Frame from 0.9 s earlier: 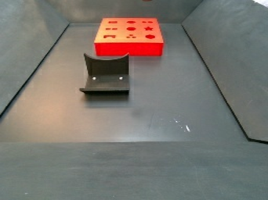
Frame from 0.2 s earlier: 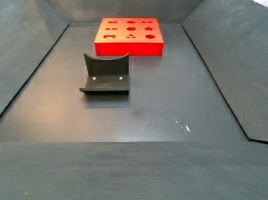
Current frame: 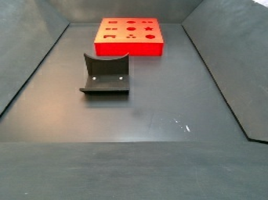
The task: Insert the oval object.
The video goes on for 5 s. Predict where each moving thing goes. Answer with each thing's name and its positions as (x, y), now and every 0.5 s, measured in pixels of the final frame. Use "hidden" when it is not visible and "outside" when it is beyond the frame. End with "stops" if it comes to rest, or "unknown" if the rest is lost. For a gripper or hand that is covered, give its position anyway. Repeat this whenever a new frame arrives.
brown oval peg: hidden hidden hidden hidden hidden (127, 5) (128, 8) (130, 10) stops

